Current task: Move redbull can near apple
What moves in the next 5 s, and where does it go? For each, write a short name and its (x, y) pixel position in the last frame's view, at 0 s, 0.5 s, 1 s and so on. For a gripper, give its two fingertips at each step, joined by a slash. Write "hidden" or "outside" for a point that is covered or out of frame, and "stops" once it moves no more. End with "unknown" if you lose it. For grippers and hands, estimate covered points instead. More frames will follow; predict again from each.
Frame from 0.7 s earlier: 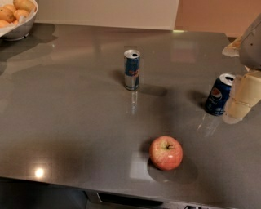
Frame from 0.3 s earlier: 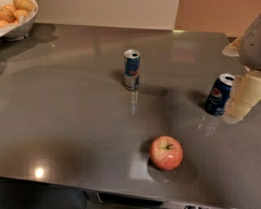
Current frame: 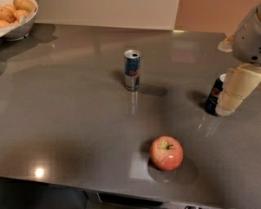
Red Bull can: (132, 70) (132, 70) (132, 70) (132, 70) (132, 70) (132, 70) (132, 70) (132, 70) (132, 70) (133, 69) (139, 75)
robot gripper: (221, 112)/(219, 47) (205, 94)/(210, 38) (188, 81)/(197, 34) (170, 74)/(182, 34) (154, 74)/(166, 39) (142, 76)/(152, 43) (135, 77)/(142, 49) (131, 76)/(135, 55) (130, 73)/(134, 57) (130, 70)/(134, 58) (137, 76)/(141, 63)

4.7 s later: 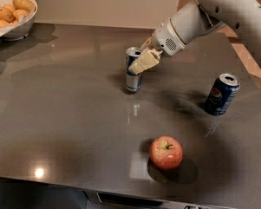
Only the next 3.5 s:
Red Bull can: (134, 69) (142, 78) (151, 87) (158, 96) (162, 105) (164, 109) (166, 113) (166, 114)
robot gripper: (131, 70)/(135, 58) (140, 80)/(144, 65) (149, 89)/(153, 73) (157, 98)/(160, 80) (162, 108)/(164, 89) (164, 113)/(167, 93) (165, 118)/(168, 97) (165, 119)/(168, 98)

